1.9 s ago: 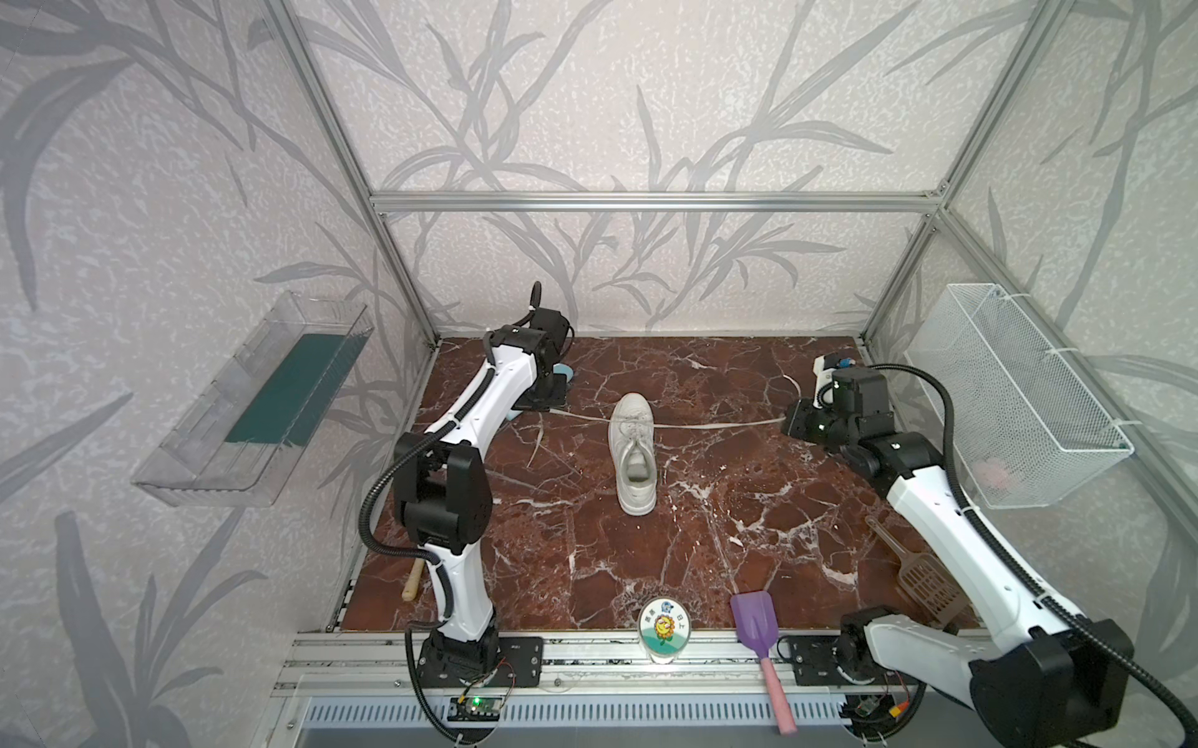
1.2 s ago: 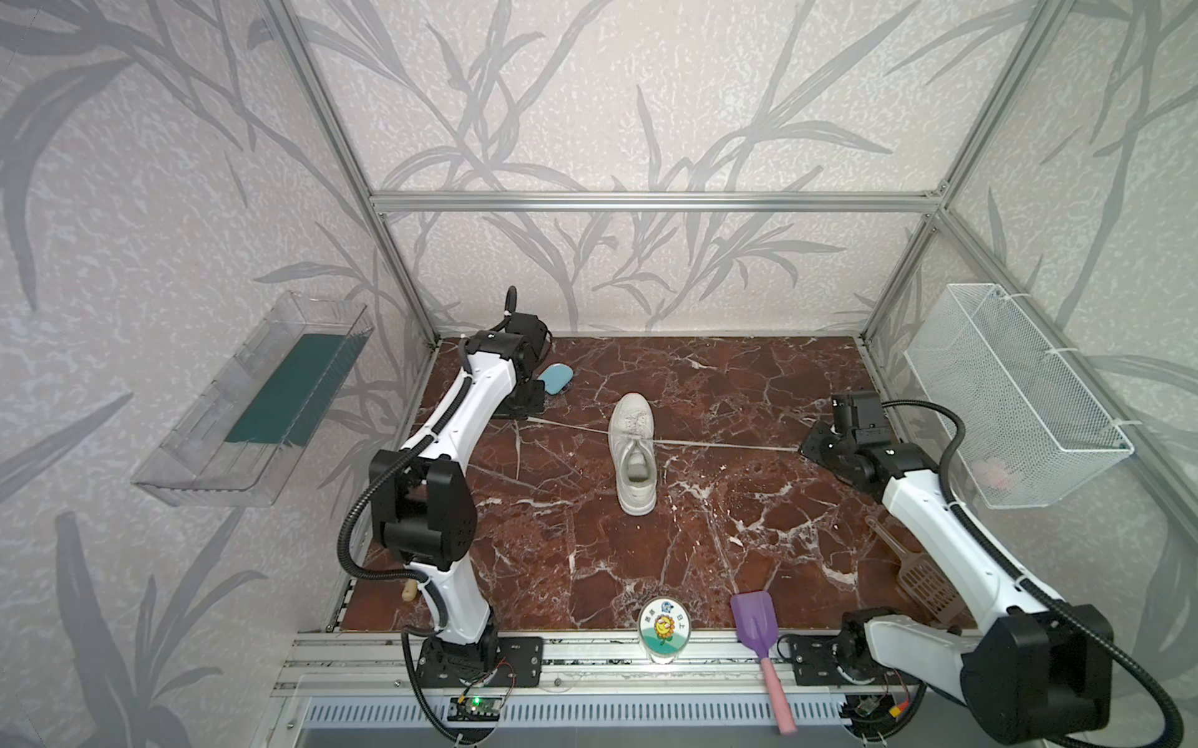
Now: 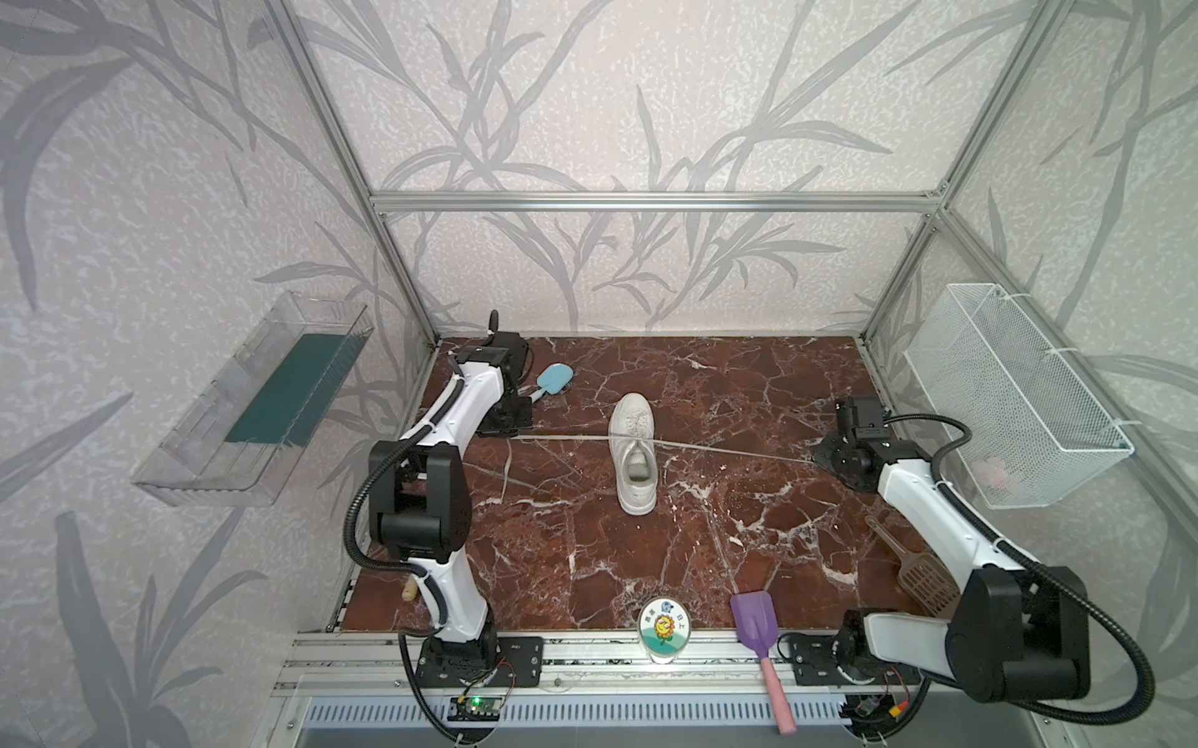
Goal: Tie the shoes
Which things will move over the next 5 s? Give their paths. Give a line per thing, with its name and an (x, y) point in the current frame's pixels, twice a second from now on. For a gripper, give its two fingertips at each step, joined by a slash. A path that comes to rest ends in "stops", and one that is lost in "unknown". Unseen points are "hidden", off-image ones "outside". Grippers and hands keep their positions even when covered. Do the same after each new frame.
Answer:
white shoelace: (650, 443) (642, 451) (642, 451) (636, 448) (620, 445) (599, 442) (590, 438) (585, 437) (580, 441) stops
left gripper: (507, 438)/(511, 438) (522, 458)/(530, 458) (511, 460)/(541, 454) (500, 455)/(533, 449) (498, 459)/(533, 451) (495, 466)/(533, 456) (492, 476)/(532, 466) stops
right gripper: (812, 458)/(812, 462) (797, 447)/(799, 451) (779, 428)/(781, 432) (748, 408)/(750, 411) (673, 383)/(675, 386) (620, 379)/(621, 383) (582, 379)/(584, 383) (564, 386)/(566, 390) (556, 400)/(558, 404) (563, 419)/(567, 423) (558, 411)/(571, 423)

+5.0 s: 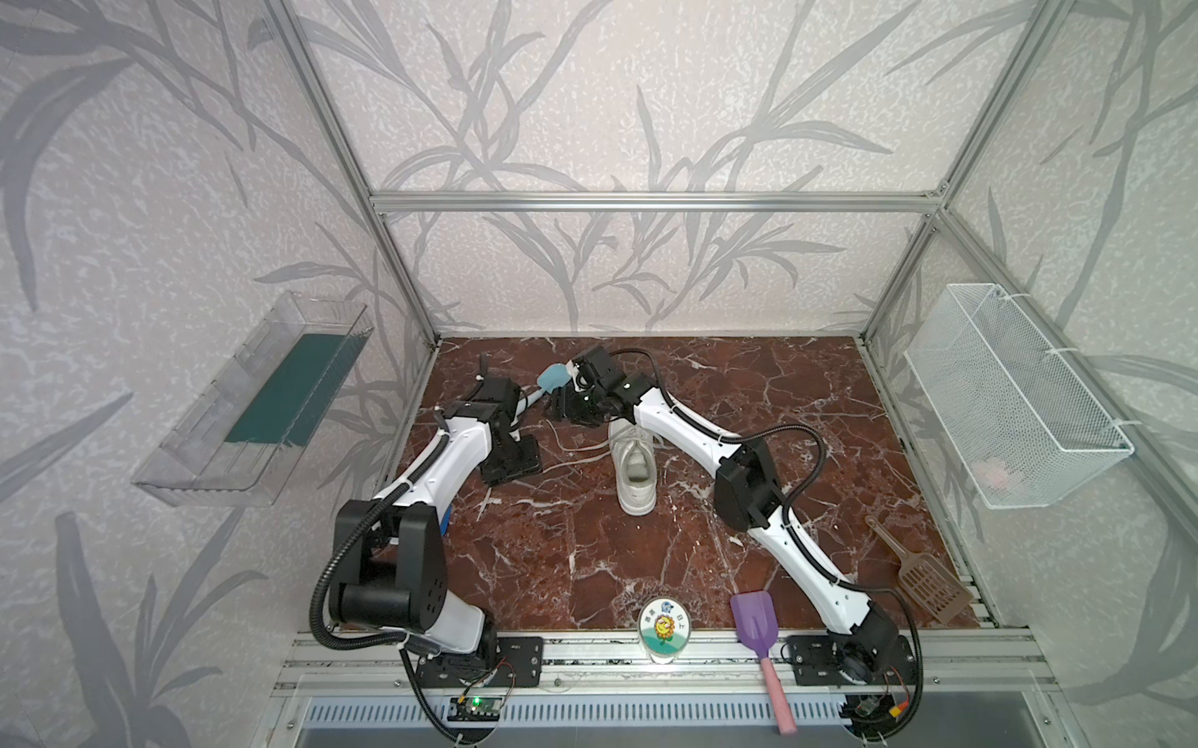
left gripper: (492, 484)/(535, 471) (520, 475)/(558, 469) (558, 481)/(578, 467) (573, 474)/(589, 463) (577, 470)/(589, 460) (578, 466)/(588, 458) (584, 466)/(591, 461) (590, 467)/(595, 463) (590, 462)/(594, 458) (594, 445)/(598, 441) (587, 436)/(590, 432)
right gripper: (558, 411)/(571, 423) (597, 372)/(606, 383) (700, 380)/(711, 395) (738, 376)/(750, 395) (747, 374)/(760, 394) (749, 372)/(762, 393) (749, 373)/(762, 394) (750, 375)/(763, 396) (749, 380)/(762, 399) (707, 399)/(723, 417) (645, 414)/(663, 429)

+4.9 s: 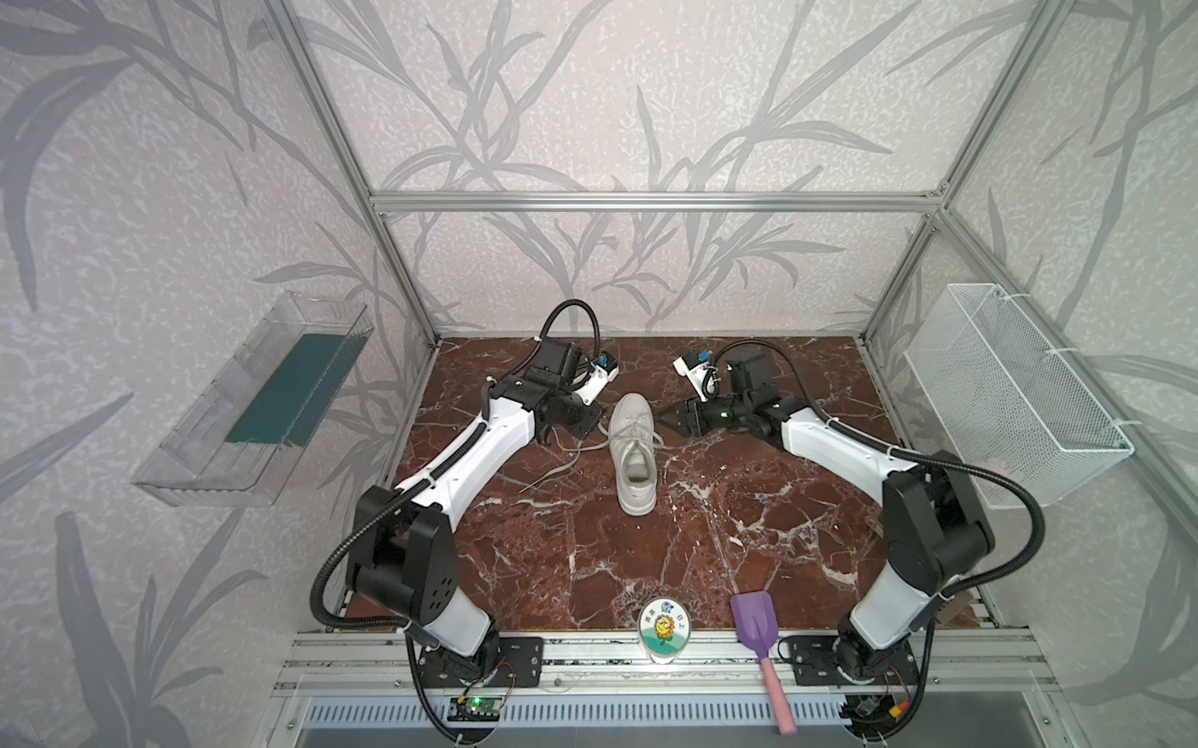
white shoelace: (586, 445) (586, 445) (586, 445) (586, 445) (590, 445) (597, 445) (605, 443) stops
left gripper: (588, 436)/(592, 432) (583, 437)/(587, 433) (581, 438)/(584, 434) (579, 439)/(582, 435) (578, 441)/(582, 438) (580, 445)/(584, 441) (584, 445)/(590, 441) (588, 445)/(595, 439) (597, 450)/(614, 438) stops
right gripper: (655, 415)/(674, 430) (618, 411)/(634, 427) (597, 417)/(613, 431) (593, 416)/(603, 423) (603, 416)/(608, 421) (618, 411)/(622, 415) (635, 411)/(638, 415) (651, 413)/(653, 417) stops

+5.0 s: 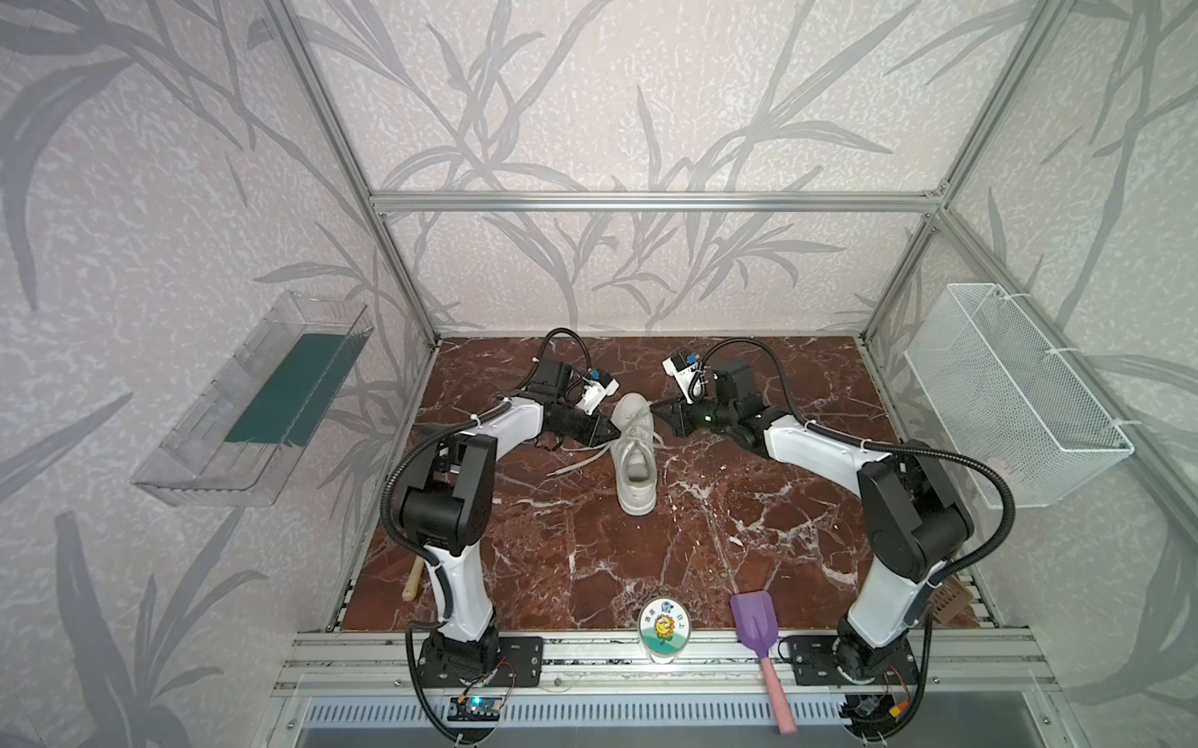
left gripper: (603, 445)/(622, 434) (599, 443)/(618, 432) (600, 443)/(619, 432) (599, 441)/(618, 430) (605, 434)/(622, 424) (614, 432)/(633, 423) (621, 423)/(639, 414) (625, 425)/(642, 416) (618, 418)/(635, 409) stops

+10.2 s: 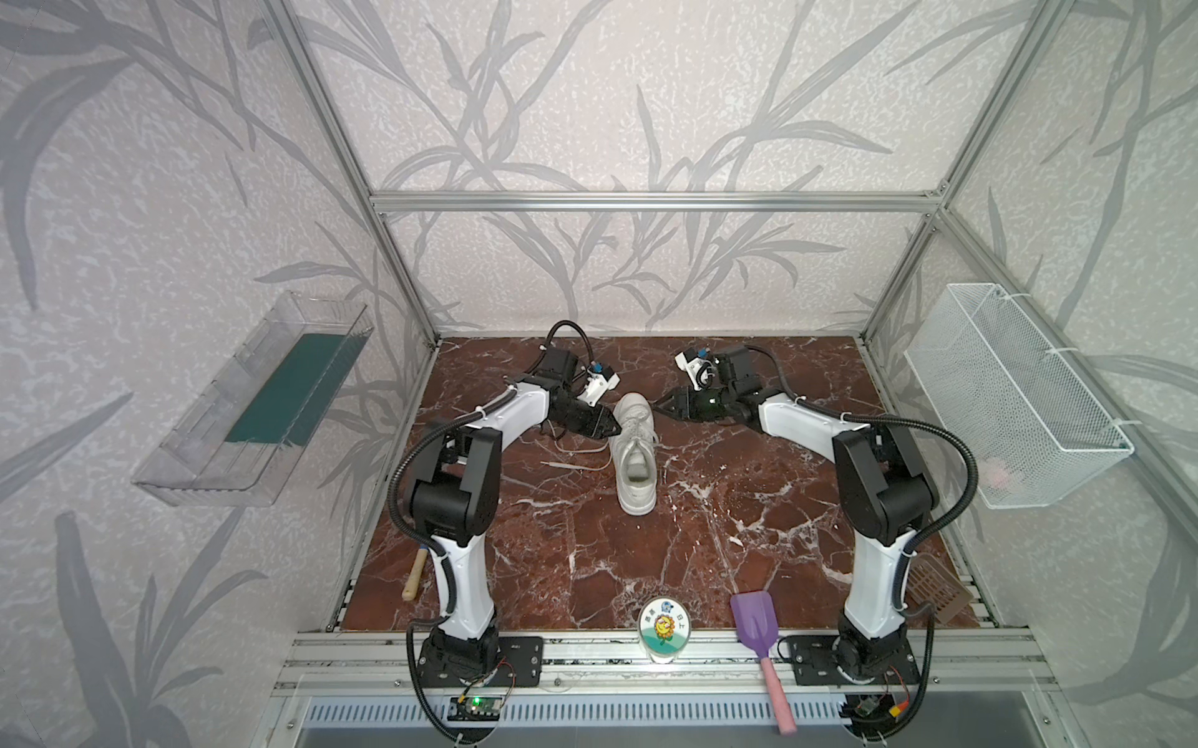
right gripper: (653, 404)/(655, 408) (653, 404)/(655, 408) (653, 404)/(655, 408) (653, 404)/(655, 408) (653, 404)/(655, 408) (652, 398)/(654, 402) (641, 398)/(643, 402) (630, 413)/(632, 417) stops

